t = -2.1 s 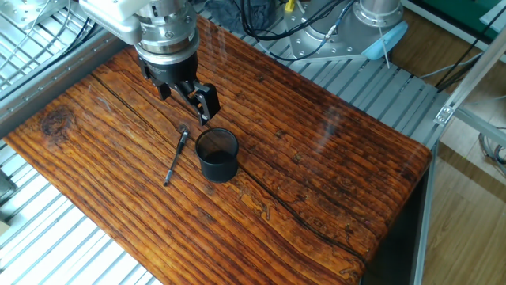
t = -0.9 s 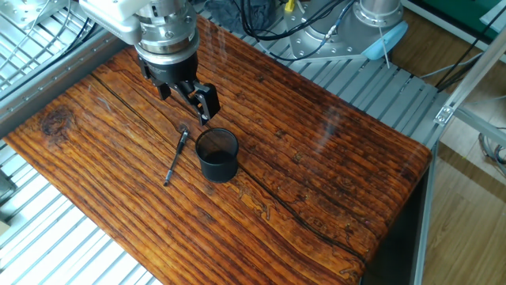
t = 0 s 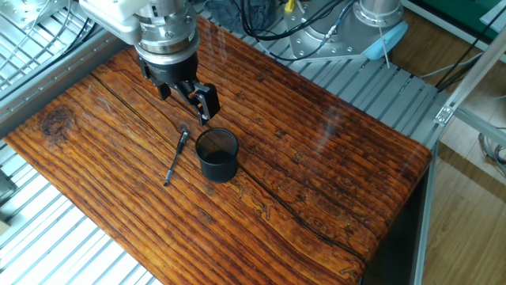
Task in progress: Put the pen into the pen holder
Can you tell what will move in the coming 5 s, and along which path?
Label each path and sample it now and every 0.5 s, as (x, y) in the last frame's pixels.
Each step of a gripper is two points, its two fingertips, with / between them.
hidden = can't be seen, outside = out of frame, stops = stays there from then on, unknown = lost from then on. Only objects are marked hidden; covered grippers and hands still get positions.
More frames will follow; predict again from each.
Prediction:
gripper: (202, 117)/(168, 94) (186, 111)/(185, 111) stops

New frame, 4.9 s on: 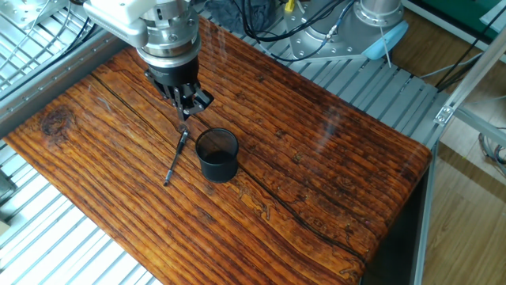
gripper: (185, 114)/(184, 113) (185, 114)/(184, 113) (185, 114)/(184, 113) (185, 114)/(184, 113) (185, 114)/(184, 113) (184, 113)/(183, 113) (173, 106)/(173, 106) (172, 115)/(171, 115) (170, 125)/(169, 125) (171, 128)/(170, 128) (173, 131)/(173, 131)

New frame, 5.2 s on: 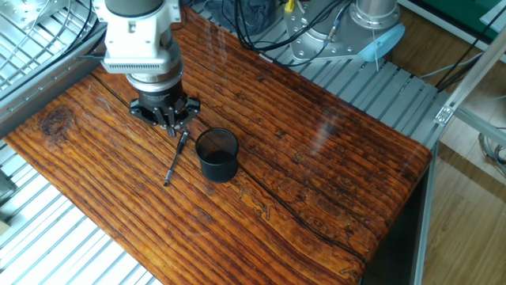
gripper: (174, 132)/(173, 132) (172, 130)/(171, 130) (162, 127)/(161, 127) (165, 129)/(160, 129) (173, 135)/(164, 134) (178, 143)/(165, 141) (178, 152)/(164, 150) (178, 157)/(164, 155) (178, 162)/(164, 159) (178, 166)/(165, 163) (178, 168)/(166, 165)

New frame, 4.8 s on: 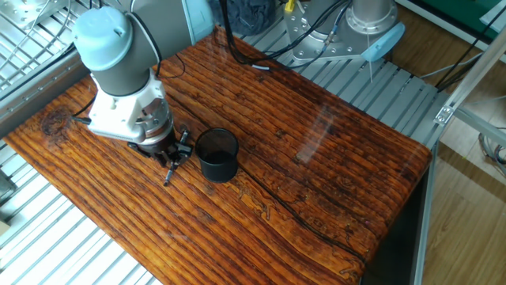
black and grey pen: (176, 158) (176, 158) (174, 157) (173, 157) (167, 160) (172, 169) (182, 166) (187, 159) (187, 163) (186, 169) (186, 173)
gripper: (178, 166)/(165, 164) (178, 168)/(166, 166) (172, 168)/(171, 168) (172, 167)/(171, 167) (165, 168)/(164, 168) (168, 177)/(167, 177) (178, 176)/(177, 176) (185, 166)/(184, 166) (186, 163)/(185, 163) (184, 170)/(184, 170) (181, 179)/(180, 179)

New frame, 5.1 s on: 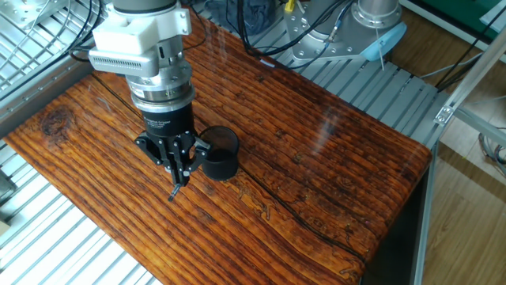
black and grey pen: (187, 173) (189, 173) (191, 171) (193, 168) (195, 165) (195, 163) (195, 162) (195, 162) (198, 177) (191, 183) (191, 183)
gripper: (182, 180)/(181, 180) (184, 179)/(184, 179) (186, 178)/(185, 177) (187, 174)/(187, 174) (191, 171)/(187, 170) (192, 170)/(185, 168) (189, 167)/(188, 167) (192, 168)/(186, 167) (197, 171)/(181, 167) (198, 171)/(183, 168) (199, 162)/(185, 159)

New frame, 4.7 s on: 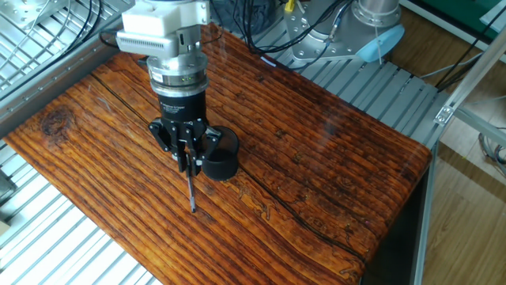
gripper: (198, 170)/(183, 167) (199, 161)/(185, 159) (195, 163)/(181, 160) (188, 170)/(175, 168) (192, 176)/(178, 176) (195, 177)/(182, 178) (195, 183)/(182, 183) (191, 190)/(179, 191) (194, 194)/(182, 195) (198, 195)/(188, 195) (201, 195)/(190, 195)

